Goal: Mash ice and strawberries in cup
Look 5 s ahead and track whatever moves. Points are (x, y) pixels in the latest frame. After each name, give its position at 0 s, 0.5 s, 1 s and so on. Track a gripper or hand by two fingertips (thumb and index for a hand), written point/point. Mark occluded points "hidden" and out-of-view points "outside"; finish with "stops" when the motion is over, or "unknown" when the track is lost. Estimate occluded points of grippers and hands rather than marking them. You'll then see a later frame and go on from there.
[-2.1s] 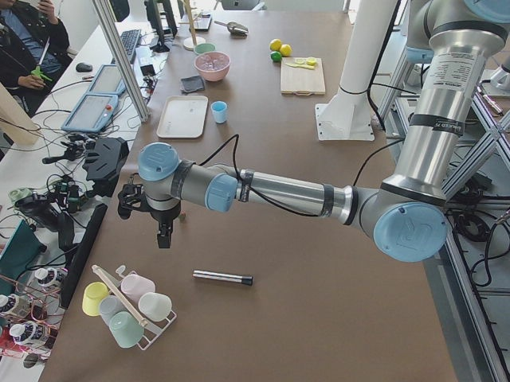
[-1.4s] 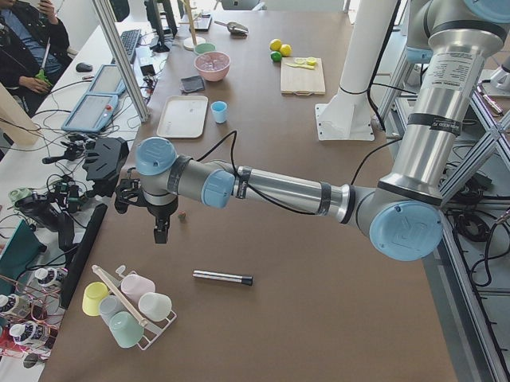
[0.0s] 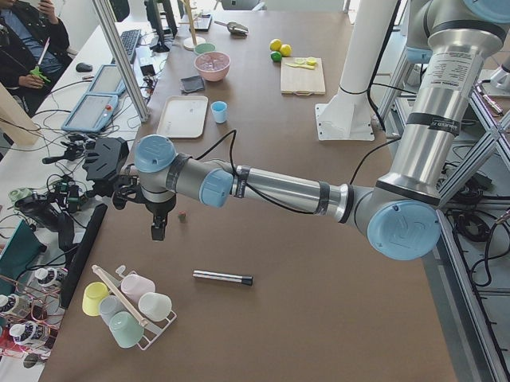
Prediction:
robot's right gripper: (233, 3)/outside (227, 4)/outside (215, 15)/(214, 6) (206, 38)/(208, 30) (201, 51)/(204, 43) (202, 58)/(206, 50) (206, 65)/(210, 57) (208, 68)/(212, 60) (209, 70)/(213, 61) (210, 69)/(212, 65) (209, 68)/(210, 65)

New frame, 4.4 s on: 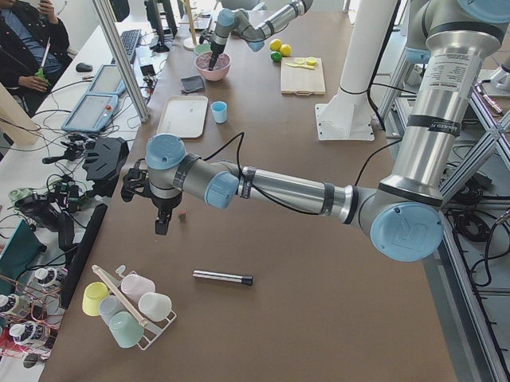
green-handled reacher stick: (46, 53) (46, 53) (46, 53) (45, 53) (45, 51) (44, 49) (37, 42) (24, 30) (11, 18) (12, 20) (17, 24)
clear ice cube: (210, 68) (208, 64) (206, 60) (205, 60) (206, 72) (207, 84) (208, 92) (211, 97) (213, 102) hidden hidden
hand on the right: (48, 1)/(41, 3) (48, 1)/(41, 3) (48, 1)/(41, 3) (48, 1)/(42, 3) (48, 1)/(42, 3) (48, 1)/(42, 3) (52, 1)/(47, 3) (60, 1)/(56, 1) (67, 2)/(64, 0) (60, 2)/(56, 0) (49, 2)/(44, 0)
robot's left gripper: (164, 231)/(171, 205) (164, 232)/(172, 206) (165, 233)/(172, 207) (165, 232)/(173, 206) (164, 226)/(172, 200) (167, 222)/(176, 198) (172, 224)/(182, 199) (175, 227)/(185, 203) (176, 229)/(186, 204) stops
robot's right gripper: (210, 70)/(212, 64) (210, 68)/(211, 65) (208, 64)/(209, 62) (202, 52)/(203, 50) (199, 55)/(200, 53) (205, 78)/(206, 76) (206, 94)/(206, 92) (207, 98)/(207, 95) (212, 101)/(212, 98) (216, 104)/(216, 101) (218, 102)/(217, 93)

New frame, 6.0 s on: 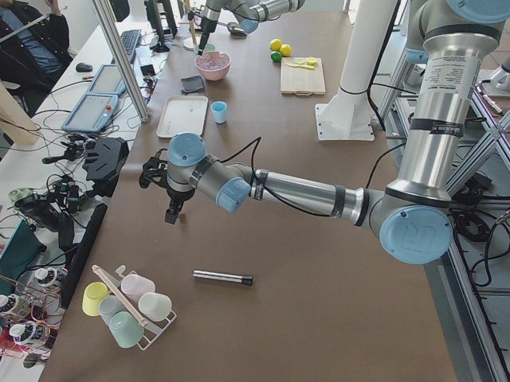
robot's left gripper: (173, 219)/(184, 195) (167, 210)/(179, 186) stops
robot's right gripper: (199, 54)/(202, 47) (204, 50)/(209, 43) (210, 59)/(214, 51) (212, 64)/(217, 57) (214, 66)/(218, 60) (214, 67)/(218, 61) (214, 67)/(218, 61) (213, 68)/(217, 62) stops

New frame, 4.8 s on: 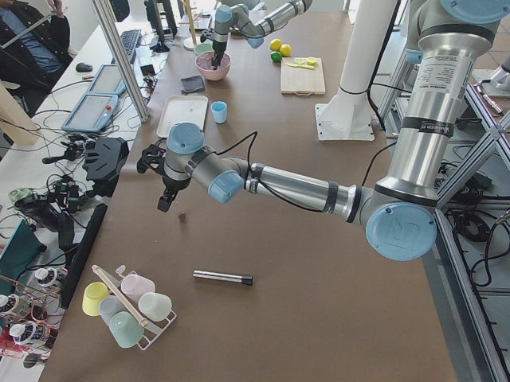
clear ice cube: (214, 68) (211, 63) (204, 62) (197, 62) (201, 77) (206, 92) hidden hidden hidden hidden hidden
robot's left gripper: (165, 208)/(179, 186) (166, 208)/(179, 186) (166, 207)/(179, 185) (169, 212)/(181, 190) (173, 218)/(185, 195) (175, 221)/(187, 198) (178, 223)/(190, 200) stops
robot's right gripper: (215, 68)/(217, 66) (211, 62)/(213, 60) (201, 51)/(202, 49) (196, 60)/(197, 58) (200, 79)/(200, 77) (204, 94)/(204, 92) (208, 98)/(208, 96) (210, 100)/(211, 98) (213, 103)/(213, 99) (209, 95)/(209, 86) (200, 71)/(197, 62)

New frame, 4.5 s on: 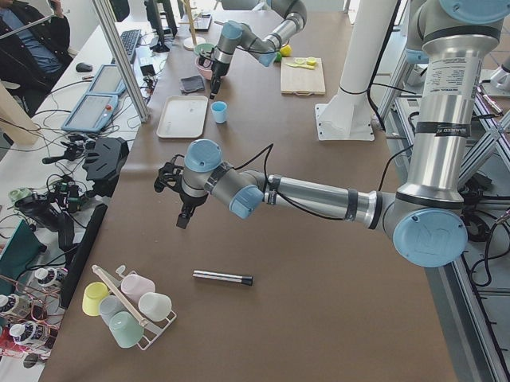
robot's left gripper: (183, 223)/(194, 200) (182, 221)/(193, 198) (180, 219)/(192, 196) (179, 215)/(191, 193) (178, 213)/(191, 191) (178, 214)/(192, 192) (180, 217)/(193, 195) (177, 221)/(190, 199) stops
robot's right gripper: (209, 95)/(208, 86) (199, 70)/(197, 61) (190, 50)/(193, 43) (188, 42)/(196, 36) (195, 50)/(204, 43) (201, 57)/(208, 50) stops

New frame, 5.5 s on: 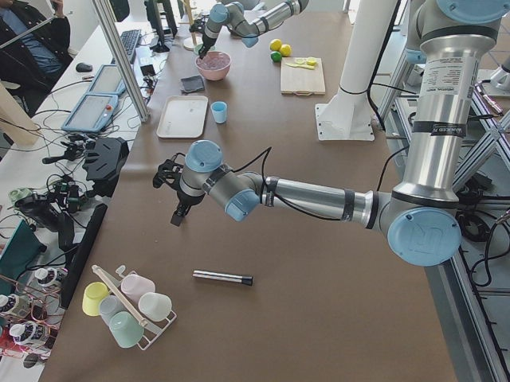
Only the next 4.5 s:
green-handled reacher stick: (26, 32) (26, 32) (26, 31) (26, 29) (26, 28) (28, 27) (31, 25) (35, 23) (38, 27) (37, 38)
hand on the right: (57, 4)/(53, 1) (57, 3)/(53, 1) (58, 3)/(54, 1) (59, 3)/(55, 0) (60, 3)/(58, 0) (62, 3)/(60, 0) (69, 6)/(71, 5) (77, 9)/(84, 12) (76, 8)/(81, 12) (61, 2)/(56, 5)
robot's left gripper: (178, 223)/(191, 201) (178, 226)/(191, 204) (177, 227)/(190, 204) (176, 220)/(189, 199) (179, 222)/(192, 200) (181, 223)/(194, 201) (180, 222)/(193, 201) (181, 222)/(195, 200) (185, 226)/(199, 204) (189, 229)/(202, 207)
robot's right gripper: (200, 57)/(202, 54) (200, 56)/(202, 53) (198, 48)/(200, 46) (198, 45)/(198, 45) (203, 47)/(203, 47) (211, 48)/(211, 44) (214, 53)/(213, 43) (209, 58)/(209, 47) (209, 63)/(209, 52) (209, 67)/(207, 57)

